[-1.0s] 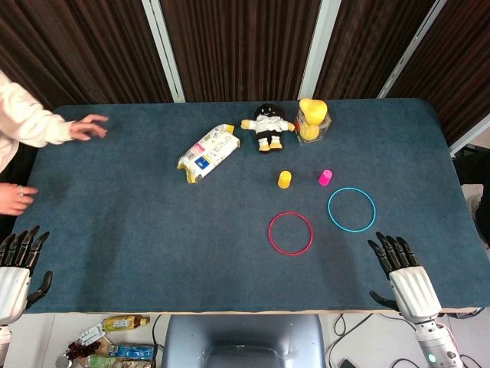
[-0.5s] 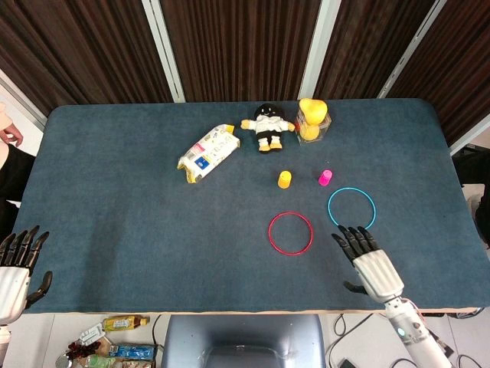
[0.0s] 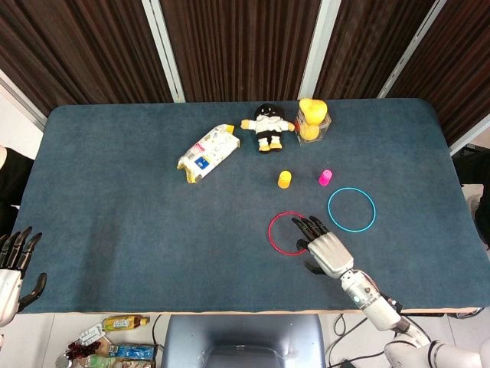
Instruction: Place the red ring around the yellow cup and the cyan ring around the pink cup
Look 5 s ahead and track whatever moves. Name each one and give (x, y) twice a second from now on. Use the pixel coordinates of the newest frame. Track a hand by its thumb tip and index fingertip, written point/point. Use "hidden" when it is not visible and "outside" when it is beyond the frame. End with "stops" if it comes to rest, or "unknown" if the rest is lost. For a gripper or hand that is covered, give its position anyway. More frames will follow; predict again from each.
red ring: (290, 233) (290, 233) (290, 234) (287, 232) (283, 222) (289, 187) (296, 174) (297, 181) stops
right robot hand: (305, 263)/(299, 248) (303, 256)/(297, 248) (299, 255)/(296, 250) (298, 251)/(295, 246) (295, 241)/(293, 235) (301, 207)/(298, 201) (305, 193)/(303, 187) (304, 210)/(297, 175) (349, 239)/(341, 208) (370, 240)/(368, 227) (365, 235)/(362, 226)
human hand on the right: outside outside (15, 154)/(23, 153) (18, 144)/(23, 146) (18, 149)/(22, 152) stops

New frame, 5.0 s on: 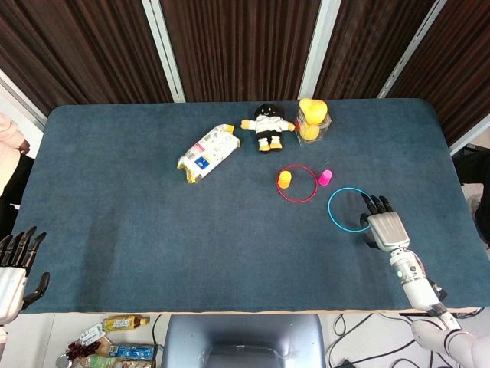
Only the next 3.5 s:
cyan ring: (351, 209) (351, 209) (359, 208) (369, 216) (358, 199) (341, 191) (332, 183) (330, 181)
right robot hand: (365, 235)/(362, 226) (361, 232)/(358, 226) (362, 233)/(358, 226) (359, 229)/(358, 222) (345, 212)/(344, 204) (330, 208)/(329, 199) (329, 205)/(324, 187) (341, 218)/(338, 180)
human hand on the right: (21, 149)/(24, 153) (22, 155)/(27, 157) (18, 171)/(23, 173) outside outside outside outside outside

